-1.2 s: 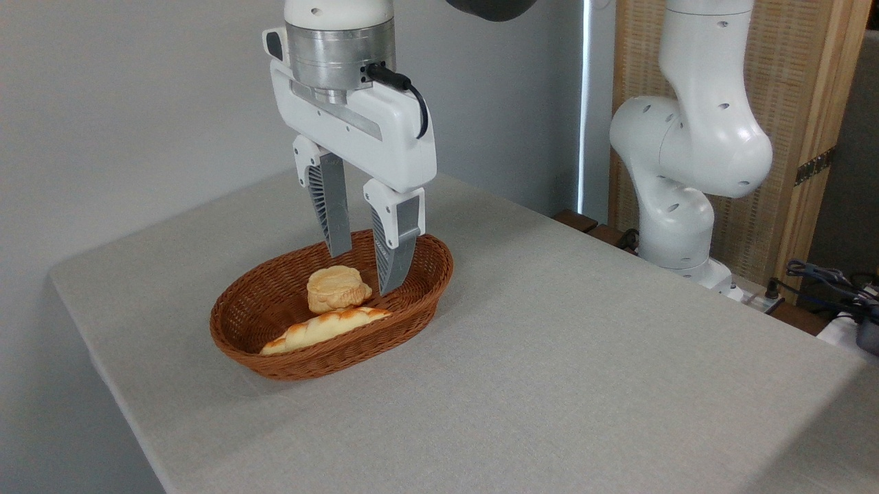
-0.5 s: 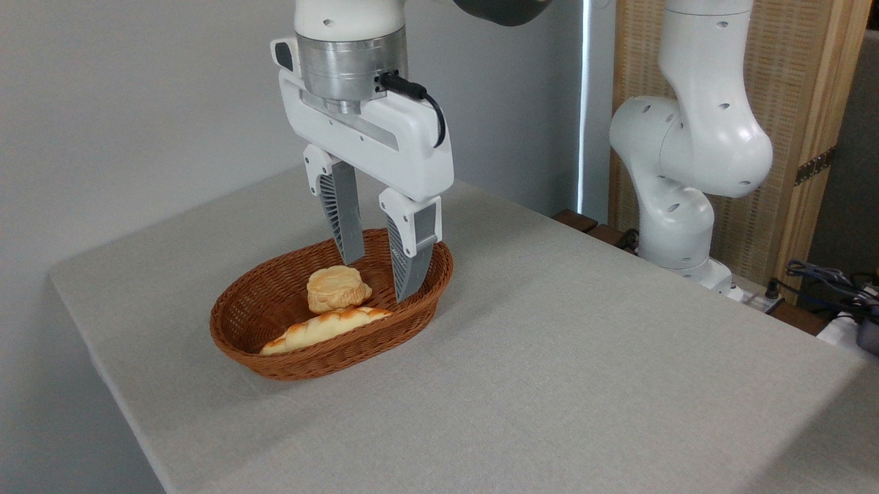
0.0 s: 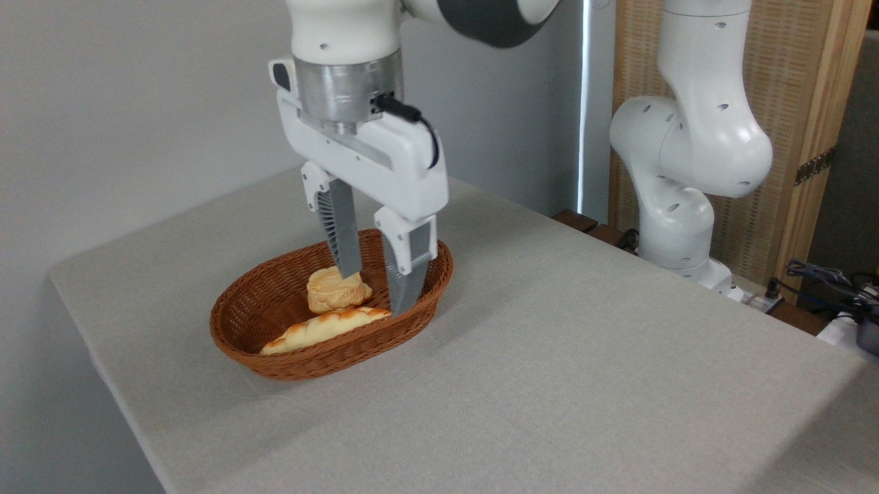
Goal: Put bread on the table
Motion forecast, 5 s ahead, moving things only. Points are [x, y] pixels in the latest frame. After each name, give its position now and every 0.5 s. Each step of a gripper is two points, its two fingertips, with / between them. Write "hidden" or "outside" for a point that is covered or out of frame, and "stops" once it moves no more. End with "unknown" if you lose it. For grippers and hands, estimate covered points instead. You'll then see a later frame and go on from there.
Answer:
round golden bread roll: [338, 290] [338, 290] [338, 290] [337, 290] [336, 291] [335, 289] [334, 288] [324, 282] [319, 290] [392, 332] [446, 361]
robot gripper: [349, 276]/[400, 314] [325, 285]/[360, 325] [324, 262]/[350, 299] [333, 271]/[356, 304] [340, 280]/[359, 307] [341, 285]/[357, 307] [343, 290]/[354, 306] [332, 279]/[341, 292] [326, 285]/[339, 298] [348, 306]/[367, 323] [365, 321]/[389, 340]

